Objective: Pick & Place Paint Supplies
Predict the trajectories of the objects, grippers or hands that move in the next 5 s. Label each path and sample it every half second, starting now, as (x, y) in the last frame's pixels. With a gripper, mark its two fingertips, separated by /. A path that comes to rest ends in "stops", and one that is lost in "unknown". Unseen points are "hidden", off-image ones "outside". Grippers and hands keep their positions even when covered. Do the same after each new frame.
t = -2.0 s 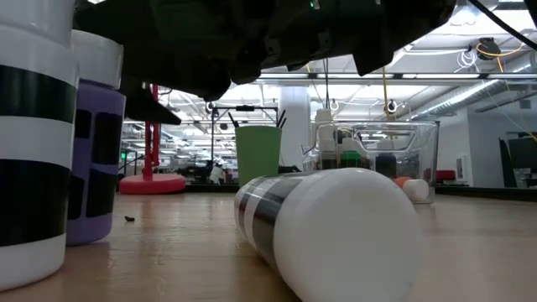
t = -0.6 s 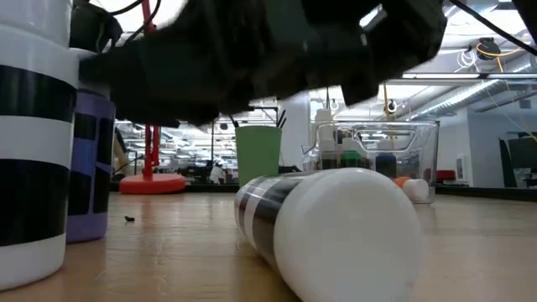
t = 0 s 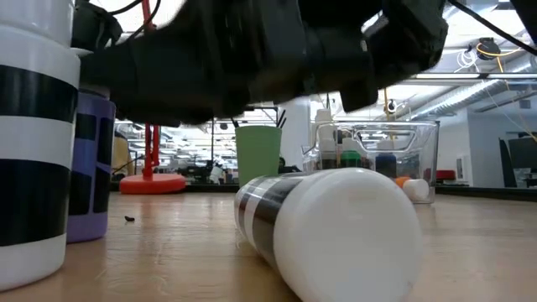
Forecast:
purple paint bottle: (78, 145) (113, 133) (242, 89) (349, 74) (337, 129) (337, 143) (337, 142) (354, 141) (363, 139) (365, 134) (366, 138)
right gripper: (71, 70)/(81, 65) (101, 73)/(111, 67) (229, 45)/(236, 39) (337, 49)/(342, 43) (326, 105)/(331, 101) (325, 119)/(330, 116) (325, 118)/(329, 115) (343, 121)/(347, 117) (355, 118)/(359, 115) (359, 111)/(362, 100) (362, 115)/(365, 99)

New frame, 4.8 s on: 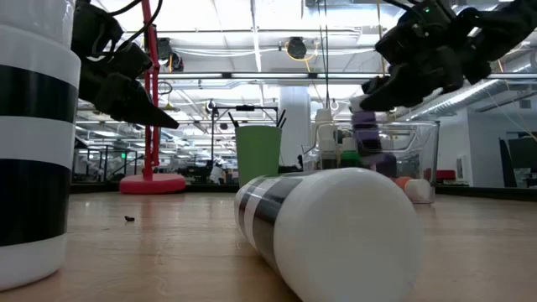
purple paint bottle: (366, 129) (367, 148) (373, 156) (377, 163) (378, 166) stops
clear plastic bin: (373, 163) (373, 163) (382, 163) (386, 163) stops
right gripper: (360, 107)/(362, 87) (364, 124)/(368, 113) (366, 137)/(372, 128) (364, 138)/(370, 131) (345, 81)/(351, 74) (371, 52)/(375, 49) (418, 100)/(409, 97) (442, 134)/(428, 132) (430, 141)/(422, 139) (417, 127)/(414, 124) (412, 92)/(412, 89)

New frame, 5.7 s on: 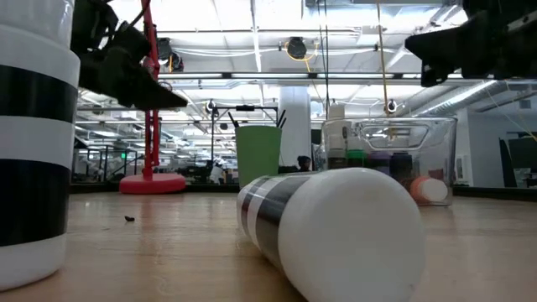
white paint bottle with black stripes: (23, 136) (23, 136) (23, 136) (23, 136) (23, 136) (23, 136) (23, 136) (26, 135) (134, 87) (309, 42) (362, 100)
left gripper: (186, 105)/(186, 102) (181, 77)/(184, 74) (174, 69)/(182, 67) (91, 23)/(133, 23) (25, 0)/(109, 11) (7, 20)/(110, 39) (1, 42)/(110, 62) (0, 41)/(105, 66) (105, 18)/(172, 37) (287, 24)/(312, 22) (347, 83)/(366, 77)
right gripper: (405, 44)/(409, 39) (408, 42)/(412, 38) (407, 45)/(411, 41) (406, 46)/(410, 42) (408, 47)/(413, 43) (409, 46)/(414, 41) (409, 45)/(414, 41) (409, 44)/(414, 39) (409, 43)/(414, 39) (410, 39)/(414, 35) (411, 31)/(415, 27)

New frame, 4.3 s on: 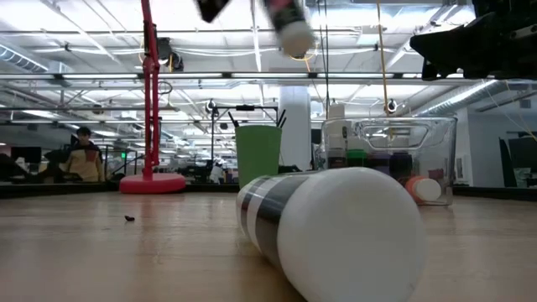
white paint bottle with black stripes: (288, 18) (341, 77) (377, 131) (378, 149) (378, 167) stops
left gripper: (263, 0)/(290, 0) (323, 59)/(344, 55) (362, 110)/(380, 104) (365, 129)/(387, 124) (368, 148)/(393, 143) (273, 32)/(293, 24) (181, 22)/(200, 17) (91, 38)/(109, 39) (0, 55)/(18, 61) (0, 69)/(0, 74) (0, 68)/(0, 72)
right gripper: (409, 43)/(414, 39) (410, 34)/(415, 30) (411, 28)/(415, 23) (411, 27)/(415, 23) (411, 26)/(415, 22) (410, 31)/(415, 27) (410, 33)/(415, 29) stops

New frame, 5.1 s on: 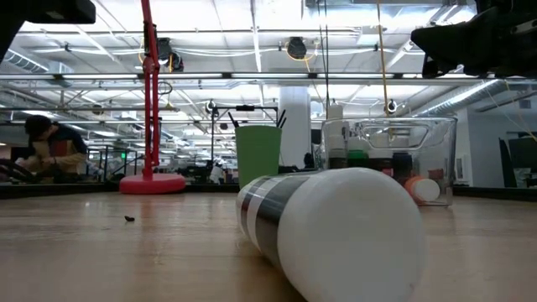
brown paint bottle: hidden (88, 67) (318, 36) (334, 112) (336, 140) (340, 156) (346, 163) stops
left gripper: (0, 67)/(0, 71) (75, 4)/(119, 10) (296, 21)/(313, 16) (318, 93)/(333, 87) (324, 124)/(339, 120) (328, 144)/(346, 143) (273, 74)/(284, 69) outside outside outside outside
right gripper: (410, 35)/(415, 31) (410, 31)/(415, 26) (411, 27)/(415, 22) (412, 21)/(416, 16) (412, 23)/(416, 18) (412, 23)/(416, 18) (412, 24)/(416, 19) stops

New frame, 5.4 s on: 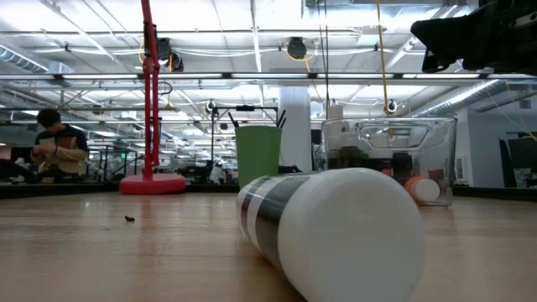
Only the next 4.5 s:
black paint bottle: hidden hidden hidden (282, 48) (371, 104) (377, 148) (375, 165) stops
left gripper: outside outside outside (275, 23)/(295, 19) (364, 80)/(385, 72) (369, 125)/(392, 124) (356, 115)/(378, 106) (261, 66)/(278, 35) (166, 69)/(218, 71) (199, 131)/(276, 135)

